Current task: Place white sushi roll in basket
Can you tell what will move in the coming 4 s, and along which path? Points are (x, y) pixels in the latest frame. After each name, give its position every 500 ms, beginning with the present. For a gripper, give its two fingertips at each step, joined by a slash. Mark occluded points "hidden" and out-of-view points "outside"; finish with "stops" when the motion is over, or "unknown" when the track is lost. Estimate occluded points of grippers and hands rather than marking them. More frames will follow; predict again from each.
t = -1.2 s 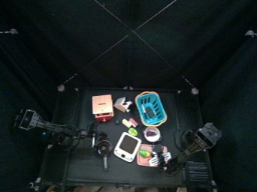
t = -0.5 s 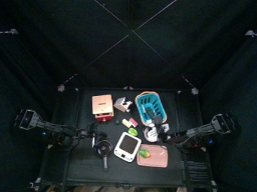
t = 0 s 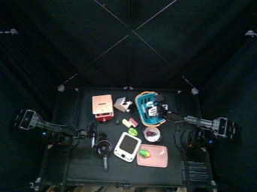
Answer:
robot's left gripper: (109, 136)/(109, 139) (109, 133)/(109, 136) (109, 133)/(109, 136) (109, 133)/(109, 136) (108, 132)/(108, 135) (108, 132)/(108, 135) (107, 127)/(107, 129) (104, 122)/(104, 124) (103, 120)/(103, 122)

